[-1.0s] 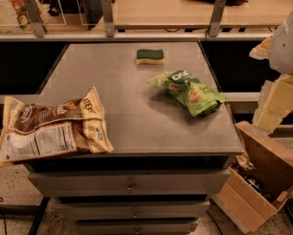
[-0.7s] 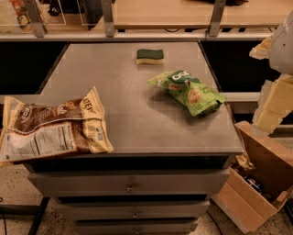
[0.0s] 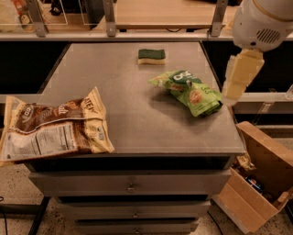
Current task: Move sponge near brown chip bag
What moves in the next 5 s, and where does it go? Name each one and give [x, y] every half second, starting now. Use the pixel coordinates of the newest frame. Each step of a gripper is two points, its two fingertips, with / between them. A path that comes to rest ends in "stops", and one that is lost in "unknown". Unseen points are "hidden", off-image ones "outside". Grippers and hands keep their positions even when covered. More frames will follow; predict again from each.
robot gripper: [228, 102]/[222, 34] [203, 78]/[201, 15] [179, 60]/[181, 6] [169, 60]/[174, 12] [160, 60]/[167, 17] [153, 60]/[161, 23] [147, 61]/[157, 28] [145, 63]/[155, 31] [143, 64]/[154, 35] [140, 64]/[151, 39] [138, 66]/[148, 42]

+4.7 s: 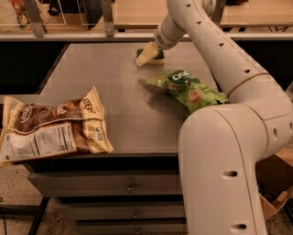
green and yellow sponge: [150, 57] [150, 57] [150, 57] [149, 57] [146, 57] [143, 57] [138, 49] [133, 41] [129, 39] [112, 44] [95, 54]
robot gripper: [139, 65]/[150, 40] [138, 66]/[148, 43] [137, 67]/[146, 46] [137, 68]/[144, 49] [137, 66]/[142, 50] [137, 64]/[140, 51] [134, 57]/[137, 45] [131, 50]/[134, 38] [128, 49]/[131, 36] [113, 54]/[115, 41] [98, 64]/[99, 50]

